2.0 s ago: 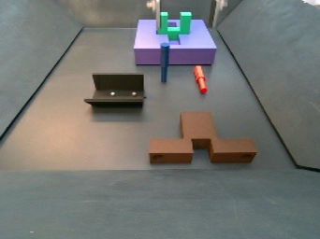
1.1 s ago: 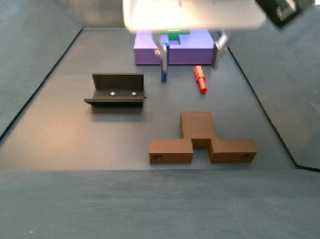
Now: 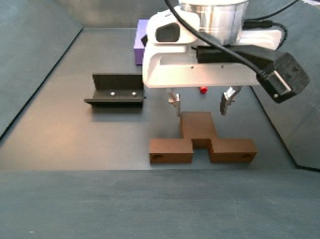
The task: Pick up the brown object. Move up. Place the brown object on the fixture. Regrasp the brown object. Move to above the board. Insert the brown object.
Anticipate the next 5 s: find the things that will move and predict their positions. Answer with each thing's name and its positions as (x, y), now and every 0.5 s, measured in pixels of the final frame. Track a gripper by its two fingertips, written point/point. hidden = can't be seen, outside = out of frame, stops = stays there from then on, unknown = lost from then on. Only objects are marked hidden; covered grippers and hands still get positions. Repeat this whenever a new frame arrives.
brown T-shaped block: (201, 139) (201, 139) (201, 139) (201, 139) (201, 139) (202, 139) (199, 138) (199, 136) (200, 135) (203, 121) (187, 102)
gripper: (177, 113)/(219, 112) (178, 120)/(218, 120) (175, 125)/(215, 125) (173, 124)/(213, 124) (173, 123)/(213, 123) (182, 123)/(207, 123) (184, 123)/(202, 123) (184, 121)/(202, 121) (184, 119)/(202, 120) (187, 102)/(206, 103) (176, 95)/(195, 95)

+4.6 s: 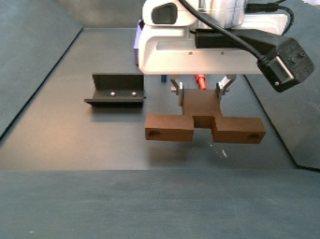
brown T-shaped block: (204, 117) (182, 99) (160, 80) (140, 61) (126, 44) (113, 37) (109, 37) (108, 43) (110, 60) (113, 75) (114, 82)
gripper: (187, 102)/(206, 102) (170, 89)/(190, 90) (149, 66)/(168, 67) (133, 46)/(153, 47) (120, 26)/(139, 27) (108, 21)/(127, 22) (102, 17)/(122, 19) (102, 19)/(120, 20) (104, 40)/(121, 40) (106, 58)/(122, 59) (107, 63)/(123, 64)

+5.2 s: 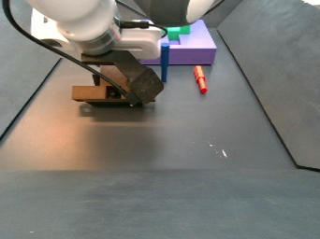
gripper: (98, 63)/(133, 64) (90, 49)/(128, 49) (85, 45)/(124, 43) (82, 46)/(122, 42) (75, 43)/(116, 42) (90, 44)/(129, 43) (91, 48)/(130, 47) (94, 52)/(132, 52) (94, 61)/(131, 60) (91, 67)/(127, 66) (93, 69)/(129, 68)

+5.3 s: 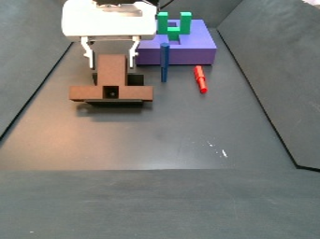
gripper: (93, 68)/(129, 67) (95, 67)/(131, 66) (97, 69)/(132, 69) (104, 69)/(126, 69) (105, 69)/(121, 68) (104, 69)/(120, 68) (106, 69)/(122, 69) (95, 19)/(114, 19) outside outside outside

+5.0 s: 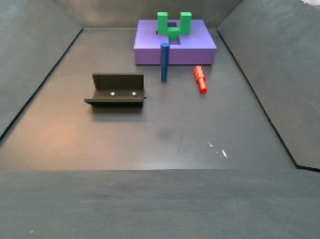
brown T-shaped block: hidden hidden hidden hidden hidden hidden (181, 0) (179, 0) (176, 0) (175, 2) (174, 8)

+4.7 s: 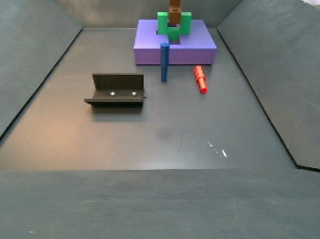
brown T-shaped block: (174, 3) (174, 11) (173, 20) (173, 21) (173, 21) (173, 22) (173, 22) (173, 22) (174, 22) stops
gripper: outside outside (171, 4)/(171, 8) (171, 5)/(172, 9) (171, 5)/(172, 9) (172, 5)/(173, 9) (171, 5)/(173, 9) (171, 5)/(172, 9) (172, 5)/(172, 9) (176, 6)/(177, 9) (177, 6)/(178, 10)

